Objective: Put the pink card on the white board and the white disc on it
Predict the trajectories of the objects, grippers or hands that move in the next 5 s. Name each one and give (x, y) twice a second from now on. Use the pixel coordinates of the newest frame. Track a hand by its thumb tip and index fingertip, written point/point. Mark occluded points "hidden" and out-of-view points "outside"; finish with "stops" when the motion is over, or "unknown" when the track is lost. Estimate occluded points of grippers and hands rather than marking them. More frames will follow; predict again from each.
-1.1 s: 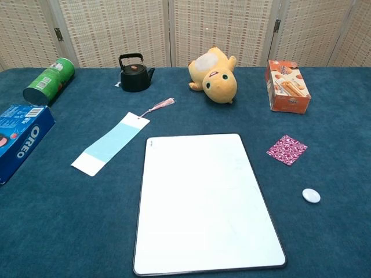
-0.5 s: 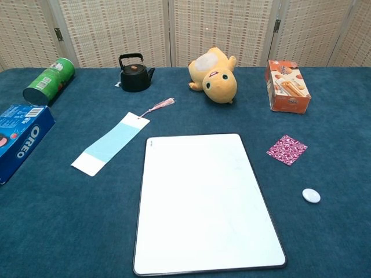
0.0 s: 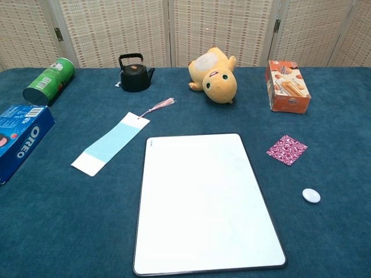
pink patterned card: (287, 150) (287, 150) (287, 150) (287, 150) (287, 150) (287, 150) (287, 150) (288, 150) (290, 150) (272, 145) (221, 158)
right robot hand: outside (362, 140)/(329, 101) (335, 151)/(304, 118) (311, 160)/(282, 134) (305, 162)/(277, 138) (303, 161)/(276, 139) (302, 158)/(274, 135) (301, 159)/(276, 138) (303, 158)/(281, 139) (287, 152)/(263, 133) (239, 162)/(210, 139)

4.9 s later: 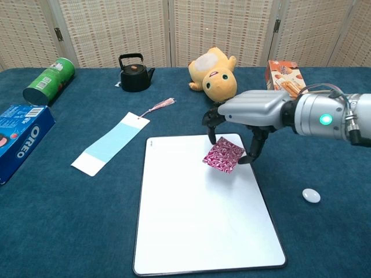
pink patterned card: (224, 155) (210, 173) stops
white disc: (311, 195) (311, 195) (311, 195) (311, 195) (311, 195) (311, 195) (310, 196) (293, 178) (240, 167) (214, 170) (210, 171)
right robot hand: (240, 162)/(213, 142) (235, 163)/(199, 123) (307, 173)/(268, 142) (326, 203)/(291, 175) (327, 209)/(300, 187) (323, 203)/(302, 187) (320, 202)/(302, 188) (303, 185)/(286, 171) (248, 173)/(233, 160) (225, 172)/(193, 148) (275, 132)/(241, 92)

